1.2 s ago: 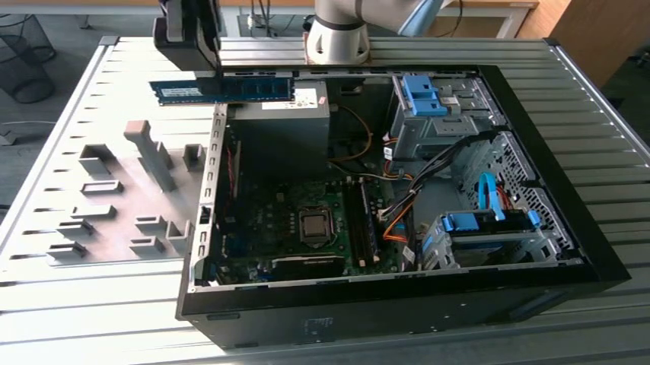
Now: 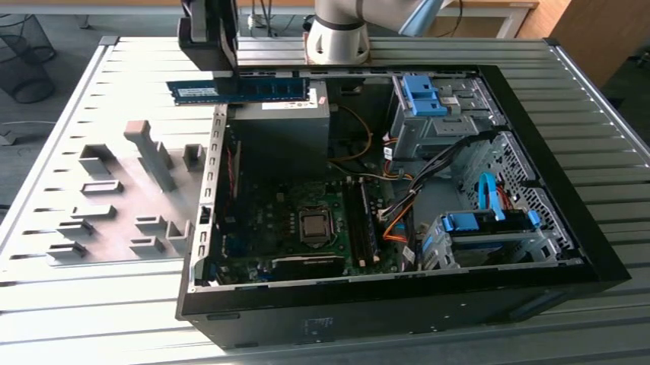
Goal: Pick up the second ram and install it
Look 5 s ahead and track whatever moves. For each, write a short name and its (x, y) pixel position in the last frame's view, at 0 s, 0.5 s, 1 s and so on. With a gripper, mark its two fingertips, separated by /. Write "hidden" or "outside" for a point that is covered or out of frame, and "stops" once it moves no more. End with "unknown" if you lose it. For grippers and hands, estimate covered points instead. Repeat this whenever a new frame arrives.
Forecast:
blue RAM stick: (240, 90) (245, 90) (250, 91) (255, 91) (260, 91) (262, 91) (261, 91) (263, 91) (266, 91) (270, 91) (272, 91)
gripper: (230, 96)/(230, 98) (236, 96)/(236, 98) (241, 96)/(241, 98) (248, 96)/(247, 98) (253, 96)/(253, 98) (254, 96)/(254, 98) (253, 96)/(253, 99) (255, 96)/(255, 98) (258, 96)/(258, 98) (261, 96)/(261, 98) (264, 96)/(264, 98)

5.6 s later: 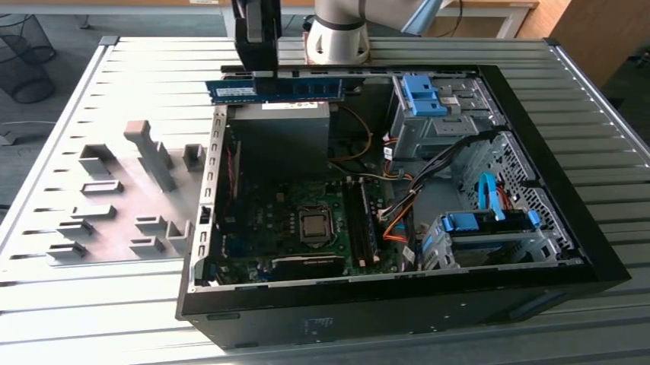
blue RAM stick: (275, 91) (278, 91) (282, 90) (287, 90) (294, 90) (299, 90) (303, 90) (308, 90) (312, 90) (317, 90) (322, 90)
gripper: (267, 96)/(267, 98) (270, 96)/(270, 98) (273, 95)/(273, 98) (278, 95)/(278, 98) (283, 95)/(283, 98) (289, 95)/(289, 98) (294, 95)/(294, 98) (299, 95)/(299, 98) (304, 95)/(304, 97) (309, 95)/(309, 97) (313, 95)/(313, 97)

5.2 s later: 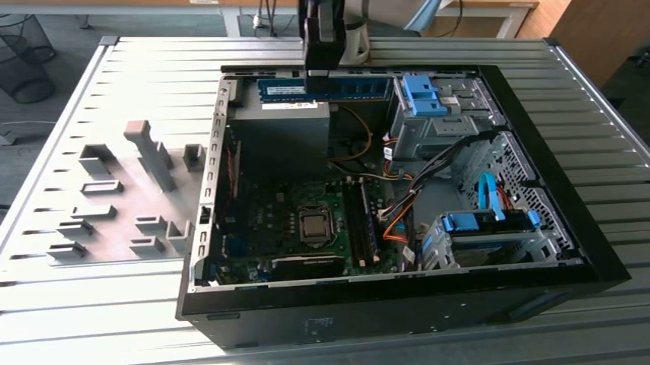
blue RAM stick: (324, 90) (328, 90) (331, 90) (337, 89) (343, 89) (349, 89) (355, 90) (361, 91) (367, 91) (373, 92) (384, 93)
gripper: (314, 95)/(314, 97) (318, 95)/(318, 97) (322, 94)/(323, 97) (328, 94)/(328, 97) (334, 94)/(334, 97) (340, 94)/(340, 97) (348, 94)/(349, 96) (349, 94)/(349, 96) (350, 97)/(351, 99) (362, 97)/(362, 100) (373, 97)/(373, 100)

